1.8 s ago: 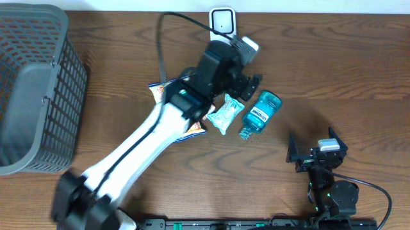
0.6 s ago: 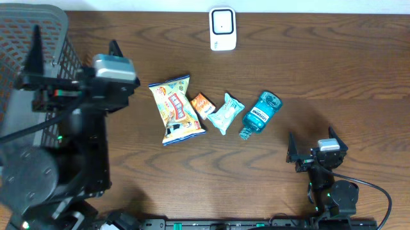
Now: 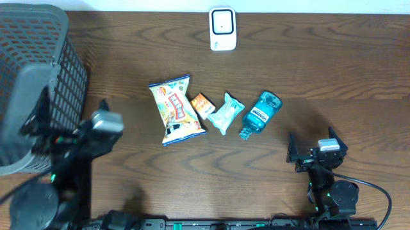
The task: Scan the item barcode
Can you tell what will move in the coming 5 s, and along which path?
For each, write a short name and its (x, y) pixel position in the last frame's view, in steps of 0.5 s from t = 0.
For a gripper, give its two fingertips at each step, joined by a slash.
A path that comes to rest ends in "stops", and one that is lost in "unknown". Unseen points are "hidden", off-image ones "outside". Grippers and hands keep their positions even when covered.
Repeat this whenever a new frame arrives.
robot's left gripper: (46, 92)/(99, 103) (33, 153)/(97, 152) (21, 182)/(91, 175) outside/(76, 183) (5, 193)/(82, 179) (13, 183)/(87, 173) (52, 151)/(106, 151) (88, 143)/(125, 139) (105, 142)/(137, 137) (111, 139)/(141, 134) (111, 139)/(141, 134)
robot's right gripper: (291, 132)/(327, 128) (291, 132)/(327, 128) (291, 132)/(327, 128) (291, 132)/(327, 128) (291, 132)/(327, 128) (291, 132)/(327, 128) (286, 133)/(318, 129) (269, 144)/(283, 138) (271, 136)/(287, 133) (252, 99)/(278, 110) (224, 90)/(250, 101)

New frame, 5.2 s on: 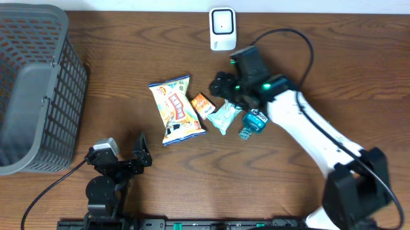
light teal wipes packet: (225, 114) (225, 114) (222, 116) (197, 103) (172, 90) (173, 108) (174, 91) (187, 75) (210, 75) (226, 80) (217, 53)
robot's right gripper: (211, 87)/(231, 96) (211, 110)/(228, 122) (220, 120)/(221, 120) (231, 97)/(232, 97) (168, 88)/(168, 87) (164, 112)/(164, 111) (166, 107)/(165, 106) (180, 87)/(180, 87) (197, 94)/(196, 94) (219, 106)/(219, 105) (218, 74)/(218, 74)

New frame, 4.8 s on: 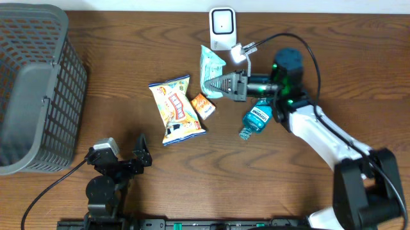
light teal wipes packet: (212, 72) (226, 15) (214, 7) hidden (375, 74) hidden hidden hidden hidden hidden hidden
robot's right gripper: (207, 82)/(207, 82) (229, 17)/(230, 17) (216, 18)/(217, 18) (247, 13)/(248, 13) (372, 44)/(373, 44) (402, 95)/outside (322, 44)/(342, 66) (229, 89)/(261, 97) (236, 113)/(263, 123) (245, 116)/(269, 128) (249, 109)/(266, 120)

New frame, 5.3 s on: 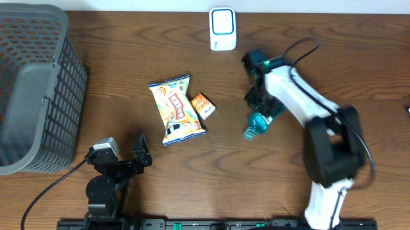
blue mouthwash bottle: (264, 115) (246, 106) (223, 102) (214, 102) (215, 103) (219, 101) (224, 99) (226, 97) (218, 96) (190, 115) (189, 116)
yellow snack bag: (176, 110) (176, 110) (176, 110) (176, 110) (176, 110) (176, 110) (176, 110) (176, 110) (173, 110) (152, 112) (152, 112)
robot's right gripper: (261, 112)/(265, 114) (239, 101)/(241, 102) (223, 102)/(225, 103) (216, 101)/(217, 101) (218, 102)/(220, 102) (224, 94)/(225, 94) (231, 92)/(231, 93) (235, 92)/(235, 93) (220, 94)/(223, 93) (218, 93)/(218, 93) (219, 93)/(219, 93)

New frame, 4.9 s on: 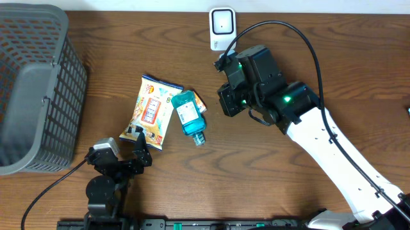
robot's right gripper: (219, 93)/(219, 93) (223, 94)/(223, 94) (223, 93)/(224, 93) (215, 98)/(224, 95) (207, 101)/(237, 91) (259, 98)/(300, 87) (245, 88)/(284, 78) (195, 81)/(223, 73) (198, 75)/(217, 73) (176, 99)/(190, 98) (177, 113)/(193, 112)

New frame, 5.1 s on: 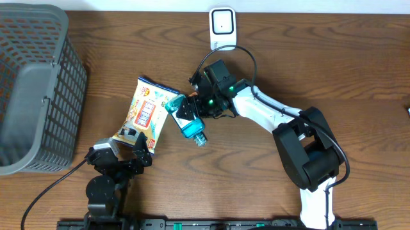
blue mouthwash bottle: (186, 118) (173, 123) (161, 128) (149, 133) stops
small orange packet: (197, 103) (197, 103) (198, 103) (198, 103) (198, 103) hidden (198, 103) (197, 99) (201, 97) (210, 108) (212, 118)
yellow snack bag: (146, 115) (134, 118) (123, 121) (111, 124) stops
robot's right gripper: (179, 116)/(195, 115) (171, 125)/(182, 123) (176, 132)/(176, 132) (178, 103)/(183, 102) (170, 108)/(195, 103) (183, 105)/(210, 100) (194, 108)/(211, 107) (202, 106)/(203, 106) (210, 102)/(210, 102) (218, 120)/(218, 120) (220, 126)/(220, 126)

